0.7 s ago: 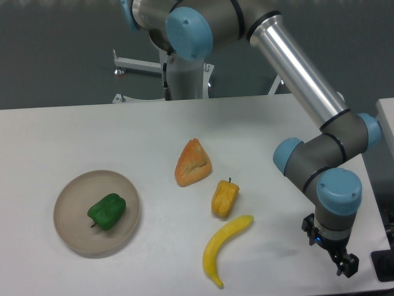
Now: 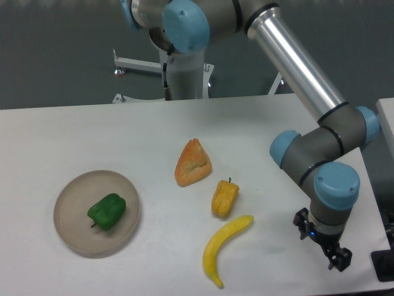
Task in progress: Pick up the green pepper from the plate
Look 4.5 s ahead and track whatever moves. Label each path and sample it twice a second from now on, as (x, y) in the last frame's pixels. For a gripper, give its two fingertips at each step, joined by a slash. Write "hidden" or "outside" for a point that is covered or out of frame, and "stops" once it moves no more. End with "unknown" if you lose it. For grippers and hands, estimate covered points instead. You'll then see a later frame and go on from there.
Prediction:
green pepper: (107, 212) (107, 212) (107, 212) (107, 212) (107, 212) (107, 212) (107, 212) (106, 212) (112, 212) (129, 212)
gripper: (334, 267)/(307, 239) (280, 246)/(253, 220) (211, 217)/(182, 196) (157, 202)/(126, 185) (130, 209)/(100, 193) (126, 212)/(97, 196) (124, 216)/(95, 199) (121, 217)/(93, 200) (112, 216)/(99, 208) (126, 215)/(114, 207)

